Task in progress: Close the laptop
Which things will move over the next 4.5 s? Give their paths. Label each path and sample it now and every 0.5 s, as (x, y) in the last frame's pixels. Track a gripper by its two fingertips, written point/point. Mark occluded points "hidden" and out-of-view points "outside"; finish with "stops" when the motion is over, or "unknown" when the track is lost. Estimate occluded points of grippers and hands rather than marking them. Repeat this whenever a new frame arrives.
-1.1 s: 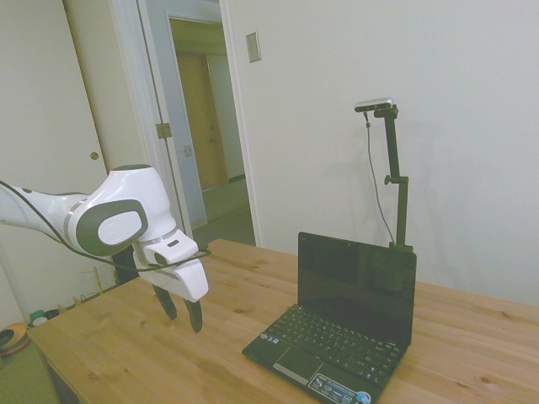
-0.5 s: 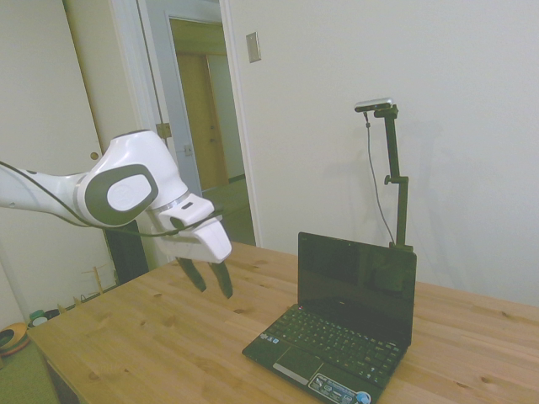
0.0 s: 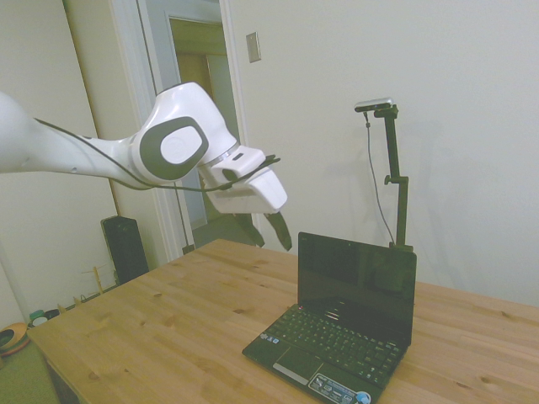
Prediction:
black laptop: (341, 318) (341, 318) (341, 318) (341, 318) (341, 318) (340, 319) (338, 323) (335, 327) (330, 343) (327, 354)
gripper: (293, 242)/(268, 240) (350, 223)/(323, 221) (376, 229)/(349, 223) (380, 236)/(354, 229) (375, 236)/(357, 231) (360, 244)/(354, 242) (346, 244)/(346, 244) (323, 263)/(323, 263) (307, 306)/(307, 306) (291, 346)/(291, 346)

